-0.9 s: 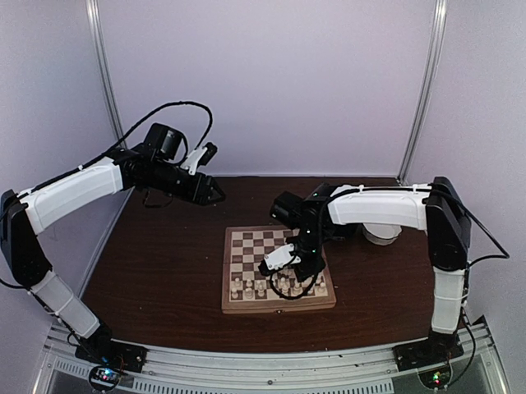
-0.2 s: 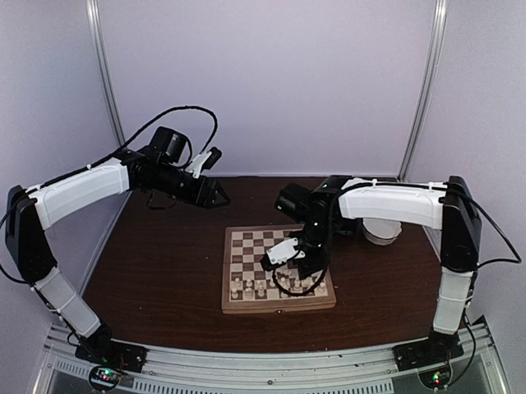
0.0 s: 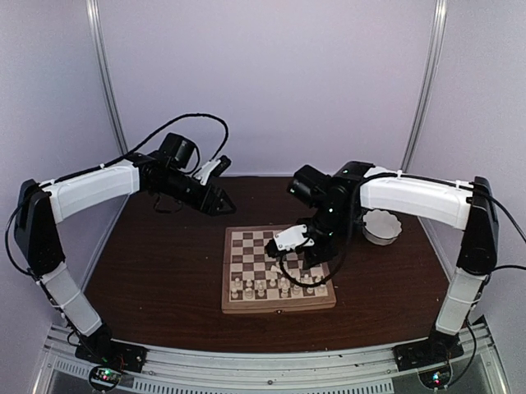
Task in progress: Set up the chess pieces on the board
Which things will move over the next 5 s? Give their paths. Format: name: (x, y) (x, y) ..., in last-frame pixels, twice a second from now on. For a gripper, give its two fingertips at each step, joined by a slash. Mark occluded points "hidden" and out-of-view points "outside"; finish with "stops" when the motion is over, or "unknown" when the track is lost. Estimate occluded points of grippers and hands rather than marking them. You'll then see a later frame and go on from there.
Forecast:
white chess piece: (280, 270) (280, 270) (280, 270) (283, 269) (283, 245) (275, 217) (270, 200) (270, 201) (270, 202) (280, 210) (278, 248)
robot's left gripper: (223, 207)/(235, 211) (269, 238)/(273, 250) (274, 258)/(276, 269) (276, 268)/(276, 273) (274, 252)/(275, 255) (263, 198)/(264, 200) (266, 205)/(267, 207) (267, 205)/(268, 207) (267, 206)/(268, 207) (253, 196)/(268, 207) (212, 176)/(235, 182)
robot's right gripper: (306, 268)/(299, 253) (340, 230)/(342, 219) (340, 224)/(342, 214) (341, 223)/(343, 213) (340, 216)/(343, 207) (303, 200)/(306, 191) (270, 208)/(273, 203) (271, 203)/(273, 200) (273, 196)/(274, 195) (283, 202)/(284, 199) (281, 242)/(281, 237)

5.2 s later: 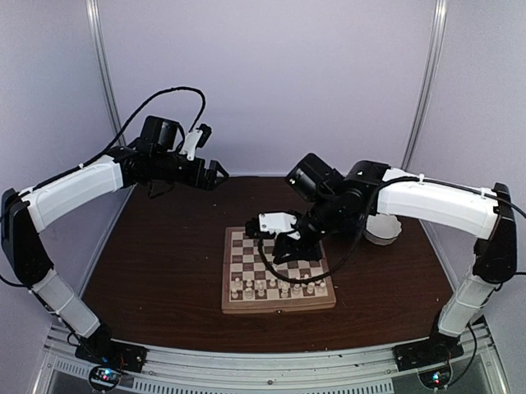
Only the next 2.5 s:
white chess piece: (275, 266) (272, 291) stops
robot's right gripper: (275, 262)/(275, 257) (272, 289)/(271, 284) (272, 289)/(271, 284) (271, 291)/(270, 286) (272, 293)/(270, 284) (272, 283)/(270, 268)

